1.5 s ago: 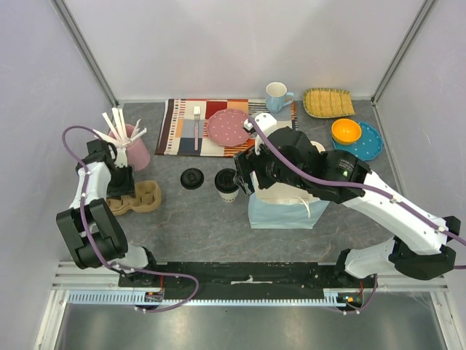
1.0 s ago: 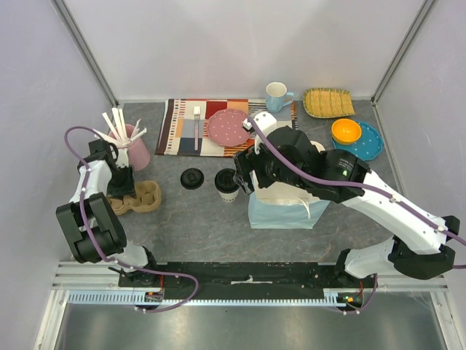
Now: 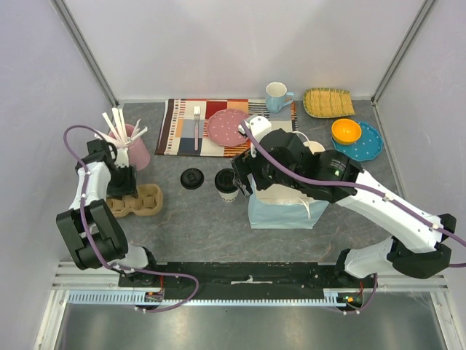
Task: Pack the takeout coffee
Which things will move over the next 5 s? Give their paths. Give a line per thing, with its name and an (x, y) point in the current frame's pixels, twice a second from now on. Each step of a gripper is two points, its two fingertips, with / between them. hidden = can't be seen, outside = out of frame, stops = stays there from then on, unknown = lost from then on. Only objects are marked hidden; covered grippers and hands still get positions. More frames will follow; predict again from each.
brown cardboard cup carrier: (133, 201) (133, 201) (133, 201) (133, 201) (132, 200) (128, 196) (119, 184) (113, 167) (131, 158) (144, 154) (145, 151)
robot's left gripper: (122, 198)/(137, 196) (107, 188)/(122, 187) (95, 195)/(110, 194) (103, 196)/(106, 196) (102, 193)/(104, 193) (99, 182)/(100, 182) (88, 164)/(88, 164) (92, 154)/(92, 154) (112, 152)/(112, 152) (125, 149)/(125, 149) (131, 144)/(131, 144)
robot's right gripper: (235, 181)/(256, 166) (235, 181)/(256, 167) (235, 181)/(256, 166) (235, 181)/(256, 166) (236, 181)/(256, 166) (230, 182)/(250, 166) (213, 179)/(231, 161) (207, 179)/(223, 159) (174, 168)/(190, 148) (179, 143)/(197, 135) (161, 154)/(182, 151)

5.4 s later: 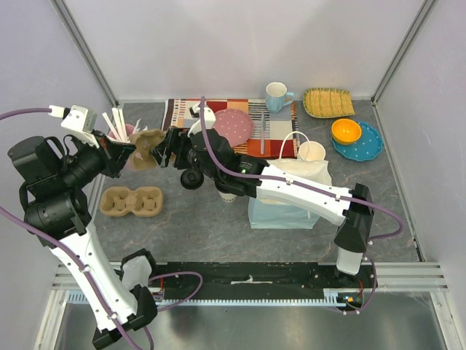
brown cardboard cup carrier: (146, 149) (152, 146) (163, 141) (202, 128) (243, 144) (272, 161) (276, 170) (280, 178) (284, 189) (287, 200) (286, 198)
robot's left gripper: (134, 144)/(134, 144) (133, 142)/(133, 142) (123, 135)/(143, 140) (133, 113)/(151, 119) (210, 143)/(221, 154) (249, 141)/(258, 155) (258, 152)/(266, 164) (264, 161)/(268, 168) (265, 166)/(265, 167) stops
robot's right gripper: (152, 150)/(173, 149) (155, 141)/(163, 140) (175, 136)/(180, 135) (220, 116)/(225, 115) (274, 128)/(280, 129) (283, 161)/(290, 162) (295, 165)/(301, 166) (295, 176)/(302, 177) (289, 185)/(297, 185) (287, 199)/(297, 198) (280, 198)/(295, 198)

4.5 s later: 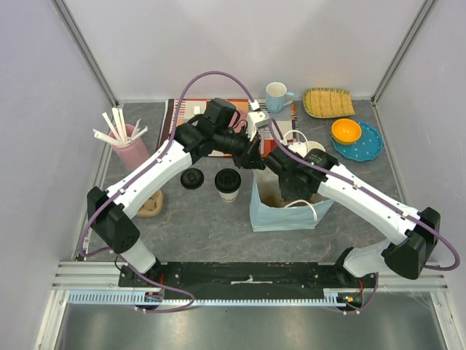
light blue paper bag: (290, 197) (289, 192) (289, 187) (289, 185) (292, 189) (292, 193) stops
white lidless paper cup: (311, 155) (309, 150) (307, 144) (310, 141) (322, 141) hidden hidden hidden hidden hidden hidden
robot's left gripper: (265, 167)/(266, 167) (265, 167)/(265, 168) (263, 160)/(267, 169) (265, 164)/(265, 164) (264, 169)/(264, 169) (263, 172)/(263, 172) (264, 170)/(264, 171) (263, 155)/(271, 167) (248, 136)/(261, 153) (215, 149)/(229, 165) (212, 167)/(223, 186)
robot's right gripper: (286, 199)/(296, 198) (280, 198)/(296, 198) (271, 183)/(296, 183) (275, 189)/(299, 188) (279, 203)/(302, 202) (272, 192)/(299, 189) (273, 165)/(300, 164) (270, 157)/(299, 157) (264, 148)/(292, 145) (272, 139)/(302, 136) (281, 134)/(310, 132)

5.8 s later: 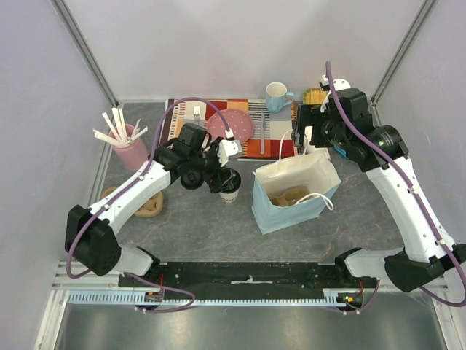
robot's left gripper: (226, 165)/(233, 187) (229, 169)/(235, 190) (226, 170)/(237, 190) (224, 167)/(237, 185) (226, 171)/(239, 190) (218, 158)/(232, 177) (166, 162)/(187, 170) (162, 171)/(183, 178) (162, 174)/(184, 180) stops
robot's right gripper: (294, 135)/(322, 134) (292, 135)/(320, 134) (291, 136)/(318, 135) (289, 136)/(316, 135) (288, 136)/(314, 135) (268, 124)/(289, 112) (222, 172)/(228, 149) (231, 194)/(232, 179) (229, 196)/(229, 178) (229, 195)/(228, 185) (229, 194)/(228, 186)

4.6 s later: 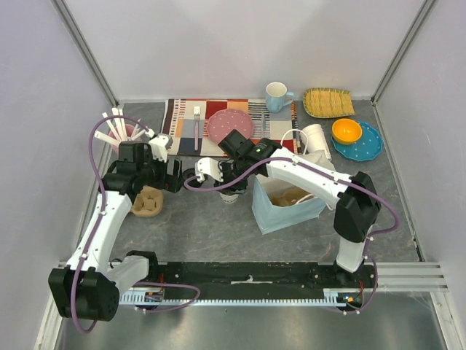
coffee cup with black lid: (229, 186) (229, 185) (229, 183) (229, 181) (227, 179) (222, 173) (221, 162) (236, 156) (259, 156) (281, 157) (282, 169)
robot's left gripper: (163, 175)/(184, 181) (164, 175)/(185, 181) (164, 175)/(185, 182) (164, 172)/(185, 179) (164, 171)/(185, 178) (167, 169)/(187, 176) (169, 166)/(189, 173) (171, 166)/(190, 173) (172, 164)/(191, 171) (182, 166)/(200, 175) (184, 166)/(202, 176)
robot's right gripper: (229, 195)/(228, 185) (229, 194)/(228, 187) (229, 190)/(228, 189) (228, 189)/(228, 189) (226, 187)/(226, 187) (220, 180)/(220, 180) (218, 165)/(218, 165) (238, 155)/(238, 155) (269, 155)/(269, 155) (283, 160)/(283, 160) (279, 169)/(279, 169)

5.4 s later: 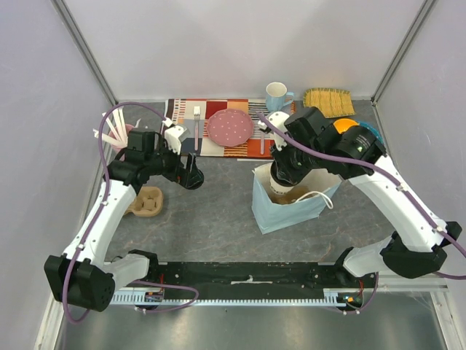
coffee cup with black lid: (283, 178) (284, 191) (279, 196) (277, 197) stops
robot's left gripper: (185, 166)/(202, 177) (186, 167)/(204, 178) (186, 168)/(204, 178) (186, 168)/(204, 178) (186, 168)/(204, 178) (186, 168)/(204, 178) (186, 168)/(204, 178) (186, 167)/(203, 178) (174, 136)/(195, 146) (138, 117)/(156, 137) (142, 130)/(153, 150)
robot's right gripper: (279, 175)/(280, 175) (276, 193)/(276, 193) (272, 199)/(272, 199) (268, 203)/(268, 203) (267, 204)/(267, 204) (267, 207)/(272, 202) (266, 201)/(274, 193) (268, 190)/(278, 181) (276, 168)/(289, 158) (287, 155)/(303, 142) (281, 155)/(297, 142)

